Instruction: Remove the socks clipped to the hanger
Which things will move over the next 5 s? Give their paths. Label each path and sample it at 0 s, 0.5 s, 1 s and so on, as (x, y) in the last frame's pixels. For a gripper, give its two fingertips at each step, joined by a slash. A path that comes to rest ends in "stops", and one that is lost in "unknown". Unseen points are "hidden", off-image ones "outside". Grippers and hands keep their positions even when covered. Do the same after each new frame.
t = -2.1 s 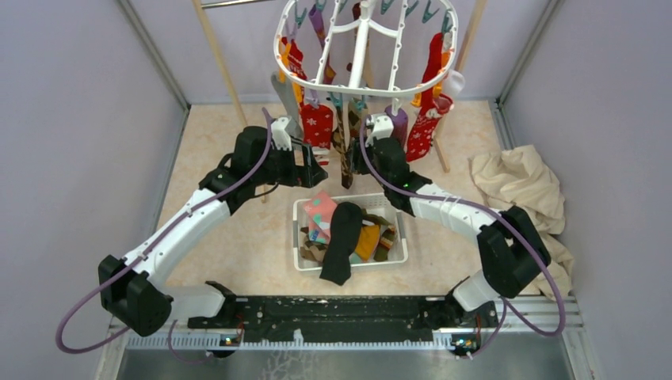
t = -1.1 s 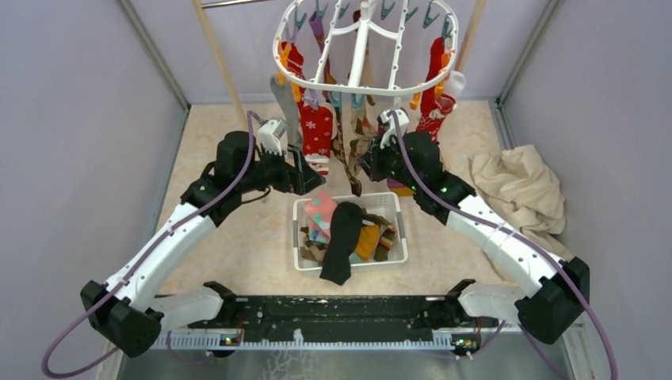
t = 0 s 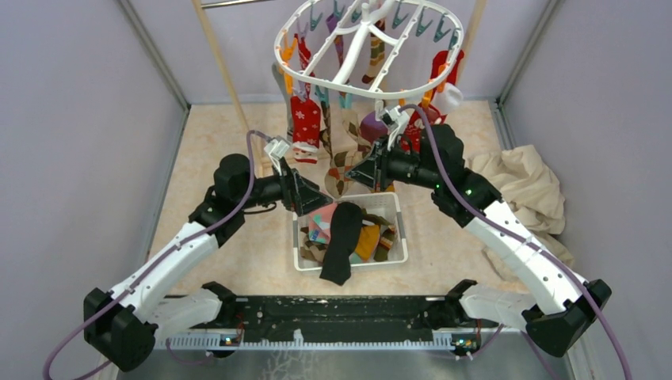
robot's left gripper: (319, 187)/(332, 199) (325, 190)/(333, 203) (328, 185)/(333, 200) (331, 184)/(336, 196) (336, 181)/(337, 184) (336, 177)/(336, 178) (330, 176)/(331, 176) (322, 173)/(324, 173) stops
robot's right gripper: (346, 172)/(347, 171) (344, 172)/(345, 172) (342, 173)/(342, 172) (340, 178)/(341, 178) (343, 179)/(343, 178) (346, 180)/(347, 180) (347, 183)/(359, 176) (357, 188)/(381, 178) (363, 180)/(386, 172) (353, 150)/(379, 142) (349, 144)/(376, 134)

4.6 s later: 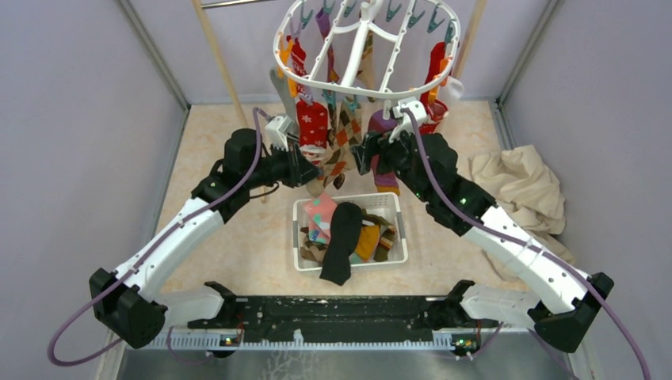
brown argyle sock: (339, 151) (338, 151) (336, 150) (335, 152) (334, 155) (335, 159) (333, 179) (331, 208) (332, 220) stops
robot's left gripper: (321, 171)/(323, 171) (321, 169)/(323, 169) (322, 170)/(324, 170) (323, 173)/(325, 174) (323, 175)/(324, 175) (324, 180)/(325, 180) (323, 180)/(325, 181) (324, 181)/(325, 182) (321, 182)/(323, 183) (302, 184)/(324, 189) (288, 197)/(311, 200)
robot's right gripper: (352, 145)/(378, 136) (348, 141)/(376, 132) (335, 128)/(360, 121) (329, 110)/(354, 104) (332, 99)/(357, 93) (333, 92)/(355, 87) (338, 90)/(349, 88) (336, 97)/(361, 91) (349, 119)/(373, 114) (329, 181)/(349, 171) (321, 210)/(339, 199)

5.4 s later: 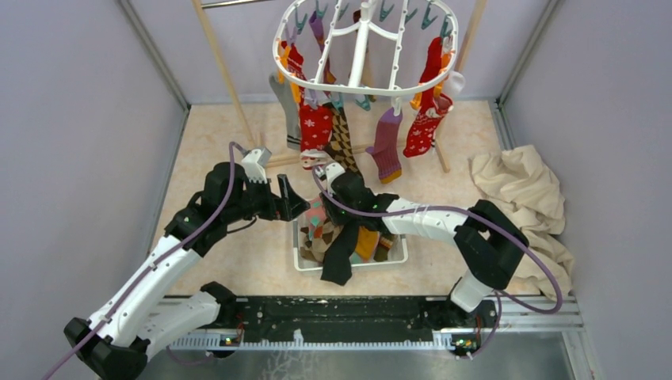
brown argyle sock: (330, 226) (334, 221) (349, 221) (357, 232) (342, 230) (339, 230) stops
black sock: (341, 242) (341, 243) (340, 245) (336, 246) (327, 244) (325, 243) stops
robot's left gripper: (286, 202)/(309, 205) (286, 202)/(309, 205) (288, 201)/(311, 204) (289, 201)/(312, 204) (289, 201)/(312, 204) (288, 201)/(311, 203) (288, 201)/(311, 204) (289, 203)/(312, 206) (293, 205)/(315, 207) (299, 210)/(321, 211) (298, 230)/(320, 231)
robot's right gripper: (327, 214)/(332, 211) (329, 205)/(330, 204) (342, 201)/(343, 200) (353, 230)/(354, 229) (338, 234)/(339, 233) (331, 230)/(332, 229) (342, 230)/(355, 223) (359, 219)/(376, 212) (366, 219)/(385, 213) (356, 236)/(371, 228) (347, 250)/(356, 244)

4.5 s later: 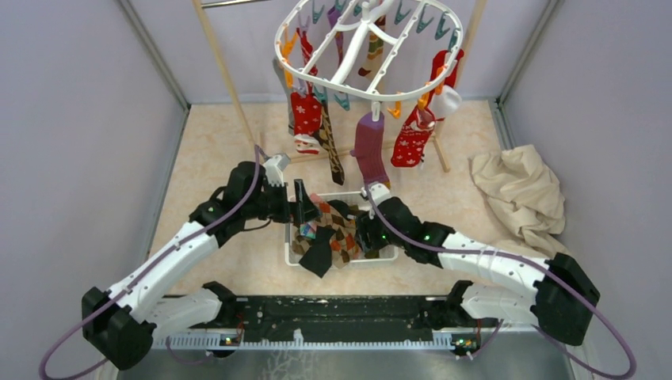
brown argyle sock: (336, 230) (336, 227) (337, 224) (341, 224) (344, 224) (344, 224) (345, 217) (345, 212) (344, 213) (343, 218) (346, 222)
black sock: (323, 241) (323, 240) (322, 238) (332, 237) (339, 238) (340, 238) (345, 233) (350, 228) (351, 229) (347, 234) (346, 237)
pink patterned sock: (310, 216) (311, 216) (312, 215) (314, 219) (315, 223) (316, 223) (321, 221) (326, 221) (328, 223) (324, 228) (321, 227)
robot's left gripper: (300, 212)/(321, 214) (298, 230)/(321, 230) (297, 228)/(320, 229) (294, 228)/(317, 229) (293, 226)/(316, 227) (295, 210)/(319, 212) (301, 203)/(325, 205) (309, 209)/(331, 210) (312, 212)/(327, 212) (304, 223)/(320, 224) (298, 222)/(319, 224)
robot's right gripper: (355, 238)/(369, 230) (348, 249)/(355, 244) (347, 224)/(353, 221) (366, 222)/(374, 219) (343, 217)/(358, 208) (335, 242)/(346, 234) (341, 235)/(354, 229) (352, 221)/(366, 215) (357, 226)/(371, 221) (350, 245)/(365, 241) (353, 245)/(372, 240)

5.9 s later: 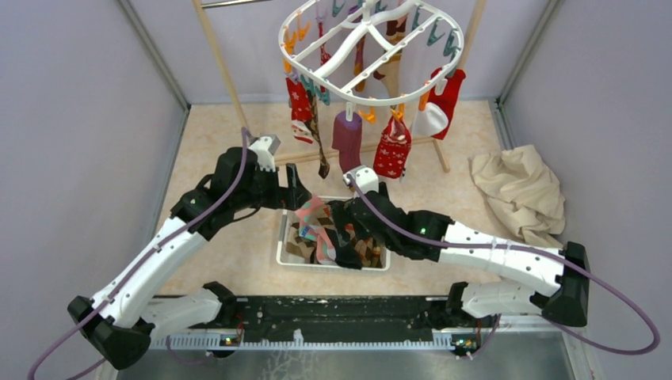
robot's left gripper: (283, 191)/(310, 195) (273, 198)/(301, 201) (254, 198)/(281, 193) (258, 202)/(282, 196) (263, 204)/(278, 198) (259, 189)/(270, 184) (257, 184)/(270, 177) (253, 184)/(271, 175) (240, 182)/(265, 170) (237, 180)/(262, 172) (235, 182)/(261, 178)
robot's right gripper: (336, 224)/(367, 209) (348, 234)/(378, 221) (383, 201)/(415, 199) (421, 183)/(449, 189) (431, 163)/(455, 168) (435, 163)/(458, 168) (434, 165)/(452, 169) (433, 167)/(451, 172) (439, 160)/(468, 169) (447, 163)/(478, 171) (442, 173)/(472, 180)

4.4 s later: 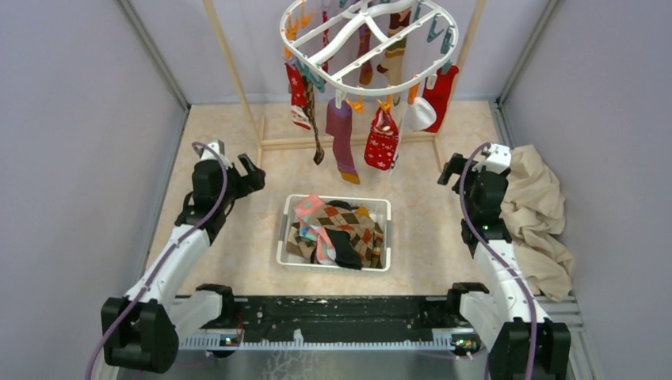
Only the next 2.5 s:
robot's left gripper: (237, 181)/(262, 172) (235, 182)/(262, 178) (234, 190)/(260, 187) (236, 183)/(262, 182) (228, 180)/(254, 179) (229, 183)/(255, 184)
robot's right gripper: (447, 163)/(478, 172) (441, 173)/(471, 180) (445, 180)/(475, 188) (447, 182)/(477, 191) (449, 183)/(479, 192) (441, 184)/(472, 189)

